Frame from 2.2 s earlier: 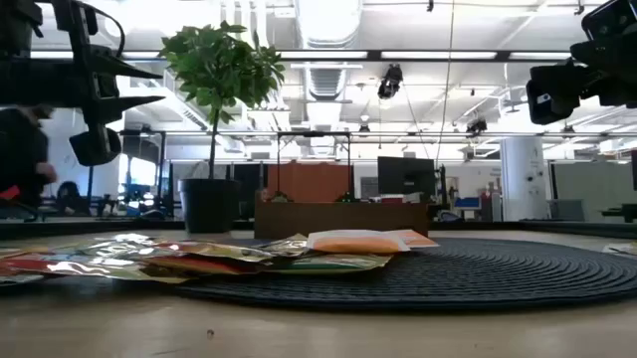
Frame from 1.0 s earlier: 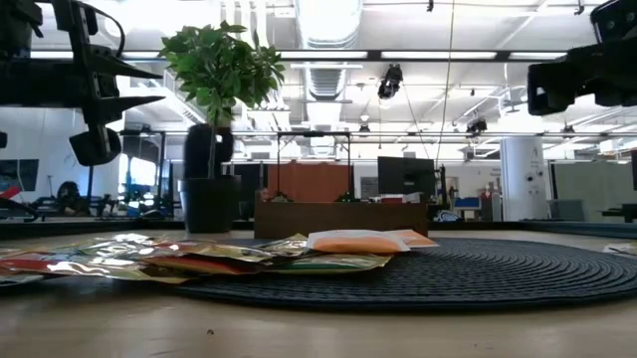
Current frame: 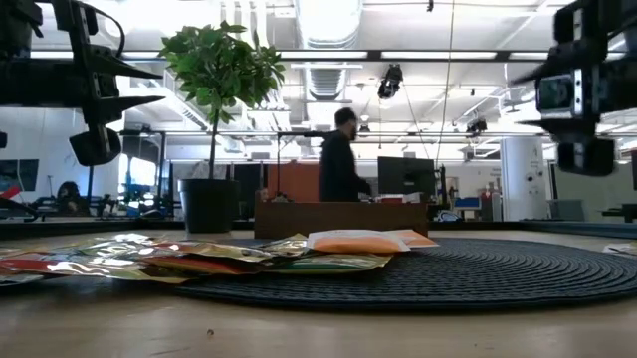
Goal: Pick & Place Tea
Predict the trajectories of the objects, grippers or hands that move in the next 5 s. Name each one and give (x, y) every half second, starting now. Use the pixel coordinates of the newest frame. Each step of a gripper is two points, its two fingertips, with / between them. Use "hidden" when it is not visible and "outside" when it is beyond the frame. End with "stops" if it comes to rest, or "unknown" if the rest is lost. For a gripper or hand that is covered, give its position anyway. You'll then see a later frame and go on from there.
white and orange tea packet: (627, 247) (627, 247) (627, 247) (626, 244) (617, 240) (603, 239) (597, 241) (591, 243) (588, 244) (579, 243) (566, 242)
robot's left gripper: (166, 114)/(167, 101) (166, 114)/(167, 101) (166, 114)/(167, 101) (166, 114)/(167, 101) (166, 114)/(167, 101) (166, 114)/(167, 101) (167, 54)/(164, 43) (249, 33)/(250, 21) (348, 67)/(352, 57) (360, 100)/(363, 94) (413, 137)/(418, 131)
robot's right gripper: (513, 93)/(518, 125) (582, 135)/(625, 149) outside outside (634, 240)/outside (632, 241)/outside (604, 227)/outside (607, 227)/outside (635, 230)/outside (577, 231)/(618, 243) (545, 226)/(579, 240)

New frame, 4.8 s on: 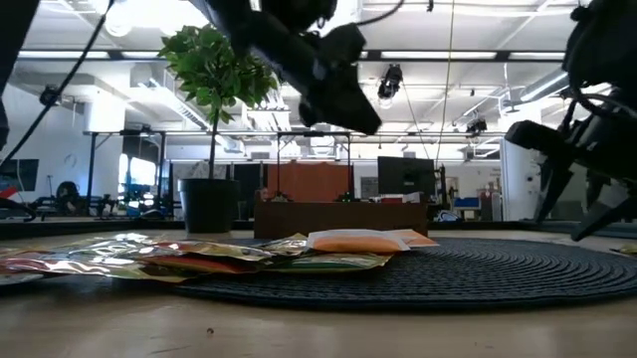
white and orange tea packet: (567, 242) (563, 242) (542, 237) hidden (516, 223) (522, 220) hidden hidden hidden hidden (495, 240)
white and orange tea packet: (357, 242) (357, 242) (357, 242) (357, 242) (357, 242) (357, 242) (357, 242) (357, 242) (357, 242) (333, 242) (292, 242)
white and orange tea packet: (403, 239) (403, 239) (403, 239) (403, 239) (403, 239) (403, 239) (403, 239) (403, 239) (403, 239) (385, 239) (355, 240)
green foil tea packet: (326, 263) (326, 263) (326, 263) (326, 263) (326, 263) (326, 263) (326, 263) (326, 263) (326, 263) (297, 263) (247, 264)
red foil tea packet: (199, 264) (199, 264) (199, 264) (199, 264) (199, 264) (199, 264) (199, 264) (199, 264) (199, 264) (166, 264) (110, 264)
round black placemat: (403, 271) (403, 271) (403, 271) (402, 266) (402, 268) (402, 271) (402, 271) (402, 271) (402, 271) (374, 273) (328, 276)
wooden tea box: (341, 219) (341, 219) (341, 219) (339, 219) (337, 219) (337, 219) (337, 219) (337, 219) (342, 219) (338, 219) (326, 220)
robot's left gripper: (377, 130)/(381, 126) (456, 151)/(462, 145) (476, 208)/(483, 205) (479, 218)/(486, 215) (464, 180)/(471, 175) (442, 145)/(448, 139) (445, 131)/(450, 125) (463, 142)/(468, 137) (473, 206)/(481, 201) (465, 225)/(472, 220) (426, 252)/(433, 249)
robot's right gripper: (543, 224)/(577, 238) (541, 229)/(575, 245) (513, 217)/(541, 234) (512, 218)/(515, 221) (515, 216)/(515, 216) (505, 142)/(505, 142) (548, 182)/(557, 185) (548, 218)/(578, 228) (532, 226)/(562, 240) (496, 216)/(518, 234) (493, 215)/(512, 229)

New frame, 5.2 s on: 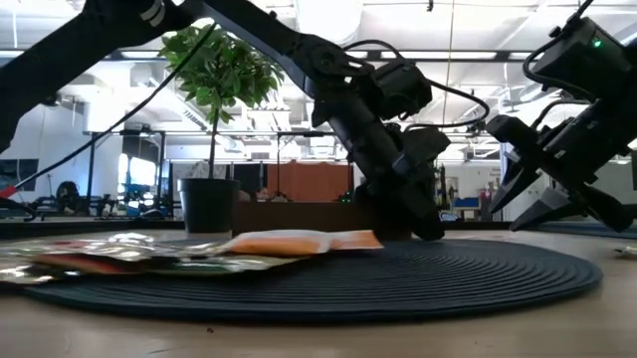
white and orange tea packet: (495, 240) (495, 240) (495, 240) (495, 240) (495, 240) (495, 240) (495, 240) (497, 237) (501, 230) (502, 222) (500, 113)
white and orange tea packet: (342, 241) (339, 241) (335, 241) (331, 241) stops
green foil tea packet: (227, 265) (223, 264) (218, 264) stops
red foil tea packet: (88, 265) (81, 264) (74, 264) (68, 264) (73, 263) stops
round black placemat: (310, 277) (305, 277) (300, 277) (295, 277) stops
robot's left gripper: (426, 246)/(433, 244) (472, 186)/(479, 182) (453, 226)/(461, 224) (400, 212)/(407, 210) (318, 221)/(322, 224) (415, 147)/(421, 142) (453, 219)/(461, 216) (460, 245)/(468, 243) (463, 241)/(472, 239) (446, 210)/(454, 207) (438, 75)/(442, 65)
robot's right gripper: (493, 214)/(511, 228) (494, 215)/(513, 229) (494, 214)/(513, 229) (494, 214)/(512, 228) (497, 217)/(516, 231) (505, 224)/(526, 239) (503, 226)/(530, 243) (487, 228)/(511, 246) (492, 234)/(502, 241) (506, 224)/(506, 225) (509, 111)/(509, 111)

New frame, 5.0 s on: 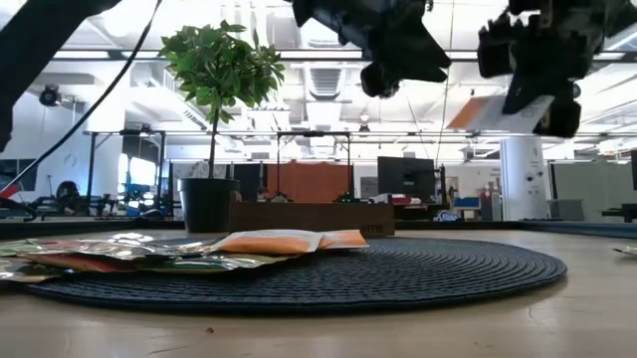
white and orange tea packet: (500, 113) (492, 100) (485, 87) (478, 74) (464, 67) (451, 61) (414, 88) (371, 133) (357, 171) (360, 179) (363, 186)
robot's left gripper: (438, 75)/(442, 65) (448, 43)/(449, 29) (437, 68)/(438, 53) (443, 54)/(443, 37) (437, 79)/(438, 65) (418, 92)/(420, 78) (329, 67)/(330, 57) (244, 118)/(249, 110) (215, 137)/(221, 129) (215, 136)/(221, 128) (223, 130)/(229, 123)
robot's right gripper: (509, 111)/(509, 111) (482, 93)/(482, 94) (465, 62)/(465, 62) (474, 64)/(474, 64) (470, 38)/(470, 38) (447, 39)/(447, 39) (403, 75)/(403, 75) (358, 133)/(358, 133) (350, 165)/(350, 165) (356, 182)/(356, 182) (361, 183)/(361, 183)

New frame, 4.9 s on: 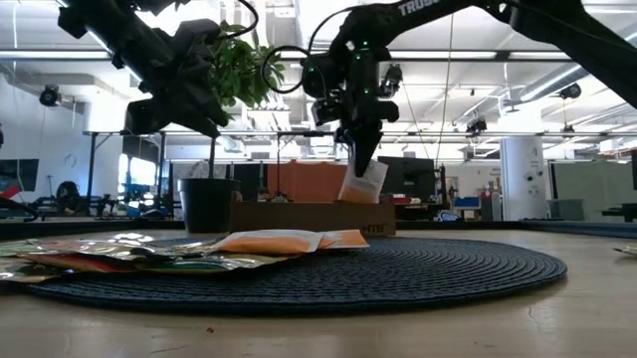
white and orange tea packet: (363, 183) (364, 199) (354, 206) stops
white and orange tea packet: (267, 243) (267, 243) (267, 243) (267, 243) (267, 243) (267, 243) (267, 243) (264, 242) (264, 241) (273, 240) (283, 238)
green foil tea packet: (215, 263) (215, 263) (215, 263) (215, 263) (215, 263) (215, 263) (215, 263) (215, 263) (217, 262) (228, 259) (240, 256)
red foil tea packet: (76, 263) (76, 263) (76, 263) (76, 263) (76, 263) (76, 263) (76, 263) (76, 263) (79, 262) (94, 258) (108, 253)
round black placemat: (295, 273) (295, 273) (295, 273) (295, 273) (295, 273) (295, 273) (295, 273) (295, 273) (296, 273) (302, 272) (307, 271)
robot's left gripper: (219, 134)/(225, 126) (229, 125)/(235, 116) (230, 120)/(236, 111) (230, 119)/(236, 111) (230, 119)/(235, 111) (224, 116)/(227, 107) (197, 129)/(192, 119) (218, 154)/(220, 141) (218, 212)/(223, 200) (228, 252)/(235, 242) (234, 251)/(242, 243)
robot's right gripper: (360, 179)/(360, 179) (359, 195)/(359, 195) (349, 203)/(348, 203) (345, 200)/(341, 198) (329, 164)/(328, 162) (317, 98)/(317, 117) (284, 142)/(293, 167) (293, 213)/(299, 231) (280, 193)/(285, 209) (282, 217)/(286, 230) (306, 225)/(308, 238)

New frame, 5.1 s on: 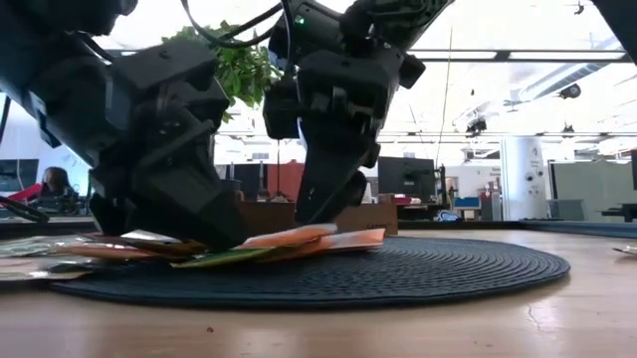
white and orange tea packet: (285, 238) (276, 220) (262, 213) (280, 224) (305, 189) (320, 218) (318, 233) (323, 229) (326, 225) (326, 221) (323, 217)
green foil tea packet: (242, 256) (258, 254) (263, 252) (265, 253) (265, 252) (265, 252) (265, 252) (264, 252) (267, 251) (272, 249) (278, 248)
red foil tea packet: (111, 253) (134, 249) (139, 247) (141, 253) (142, 254) (142, 254) (142, 254) (142, 254) (148, 253) (158, 252) (169, 252)
round black placemat: (309, 271) (311, 265) (311, 263) (311, 263) (311, 263) (311, 263) (311, 263) (311, 263) (312, 262) (315, 261) (318, 260)
robot's left gripper: (239, 250)/(247, 243) (248, 247)/(256, 240) (252, 240)/(261, 234) (260, 207)/(268, 198) (243, 117)/(250, 107) (234, 119)/(241, 108) (279, 161)/(287, 149) (291, 230)/(300, 222) (299, 244)/(309, 237) stops
robot's right gripper: (305, 219)/(308, 235) (289, 193)/(295, 216) (293, 180)/(296, 189) (290, 179)/(290, 179) (300, 96)/(300, 96) (336, 135)/(336, 135) (350, 185)/(362, 200) (347, 200)/(365, 221) (337, 204)/(354, 225) (323, 194)/(338, 212) (326, 208)/(326, 209)

